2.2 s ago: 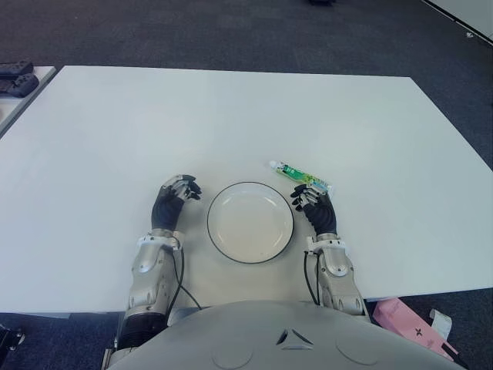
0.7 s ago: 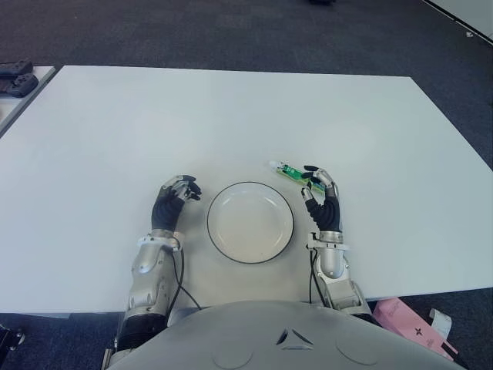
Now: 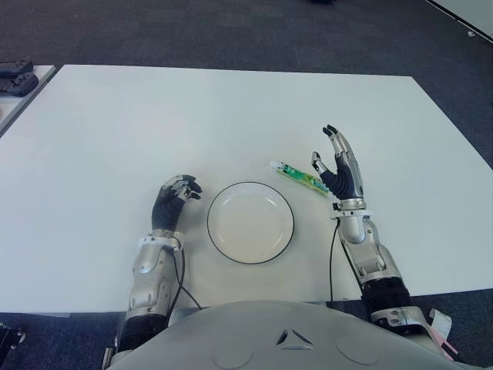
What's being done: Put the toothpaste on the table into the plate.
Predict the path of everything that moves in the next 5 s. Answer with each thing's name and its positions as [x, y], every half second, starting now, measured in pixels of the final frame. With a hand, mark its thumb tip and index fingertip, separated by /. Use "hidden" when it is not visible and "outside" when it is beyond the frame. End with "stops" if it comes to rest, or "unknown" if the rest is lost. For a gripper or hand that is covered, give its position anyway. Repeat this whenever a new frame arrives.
green toothpaste tube: [302, 177] [302, 177] [302, 177] [303, 178] [306, 179] [307, 178] [307, 177] [307, 175] [307, 175] [312, 173] [328, 171]
left robot hand: [187, 185]/[195, 178] [186, 185]/[194, 179] [186, 185]/[194, 179] [186, 185]/[194, 179] [186, 184]/[193, 178] [185, 186]/[193, 180] [184, 189]/[192, 183] [182, 191]/[191, 185] stops
right robot hand: [315, 153]/[324, 129] [302, 153]/[305, 132] [289, 162]/[290, 143] [287, 172]/[286, 156] [294, 183]/[288, 166] [297, 185]/[290, 168] [298, 183]/[292, 165] [297, 181]/[293, 163] [296, 180]/[294, 161] [299, 177]/[298, 159] [312, 170]/[308, 159]

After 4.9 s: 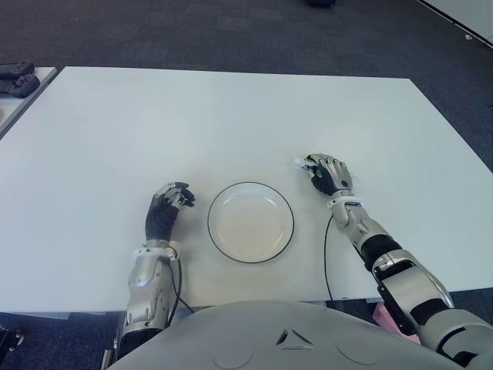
green toothpaste tube: [327, 171] [333, 173] [333, 180] stops
right robot hand: [310, 171]/[306, 159] [318, 167]/[313, 160] [324, 165]/[316, 159] [326, 164]/[316, 158] [320, 163]/[310, 155] [313, 164]/[304, 153] [297, 170]/[298, 148] [299, 180]/[303, 163] [307, 181]/[312, 163] [318, 184]/[322, 166] [328, 184]/[334, 167]

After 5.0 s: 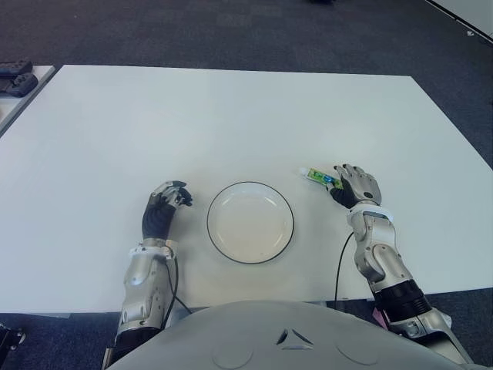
green toothpaste tube: [334, 183] [334, 183] [338, 177] [335, 177] [329, 180] [322, 181] [319, 182] [319, 178] [324, 175] [328, 175] [329, 176]
right robot hand: [328, 184]/[334, 167] [335, 187]/[340, 171] [337, 186]/[346, 171] [334, 186]/[342, 171] [328, 190]/[335, 174] [322, 191]/[328, 175] [320, 192]/[324, 175] [321, 188]/[322, 171] [326, 180]/[324, 167] [330, 175]/[328, 166] [333, 174]/[330, 168]

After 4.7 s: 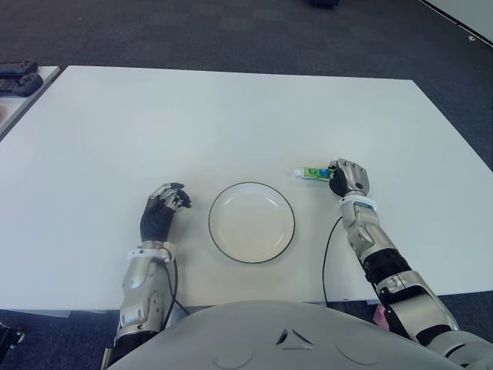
green toothpaste tube: [329, 175] [329, 176] [331, 177] [332, 178] [319, 180] [307, 181] [300, 180] stops
right robot hand: [332, 173]/[329, 166] [334, 175]/[331, 168] [336, 177]/[332, 171] [337, 178]/[333, 172] [329, 175]/[323, 170] [322, 173]/[313, 168] [312, 169]/[300, 164] [300, 168]/[287, 161] [289, 169]/[278, 153] [294, 176]/[288, 155] [303, 183]/[300, 163]

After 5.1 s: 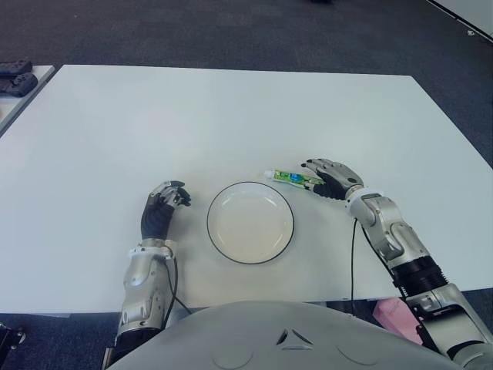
green toothpaste tube: [300, 180] [300, 180] [300, 180] [298, 180] [295, 179] [294, 180] [293, 182] [294, 183] [300, 183] [308, 183] [313, 181]
right robot hand: [305, 185]/[302, 165] [310, 186]/[304, 167] [311, 188]/[303, 171] [303, 189]/[297, 170] [295, 189]/[291, 170] [284, 190]/[284, 170] [279, 190]/[283, 172] [278, 190]/[283, 173] [284, 187]/[288, 169] [290, 183]/[294, 163] [295, 180]/[294, 168]

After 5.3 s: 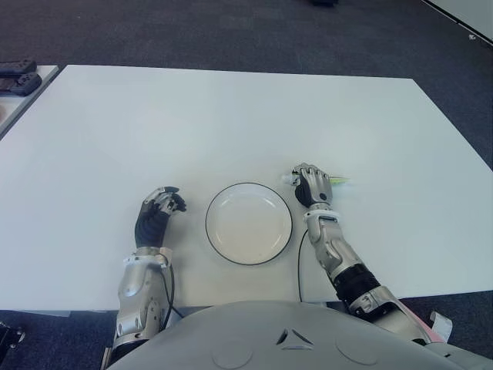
right robot hand: [297, 178]/[293, 171] [299, 178]/[294, 171] [302, 177]/[296, 169] [307, 174]/[299, 166] [313, 170]/[305, 160] [310, 158]/[299, 147] [300, 151]/[285, 139] [287, 163]/[276, 151] [292, 179]/[292, 159] [305, 189]/[302, 166] [313, 194]/[307, 173]

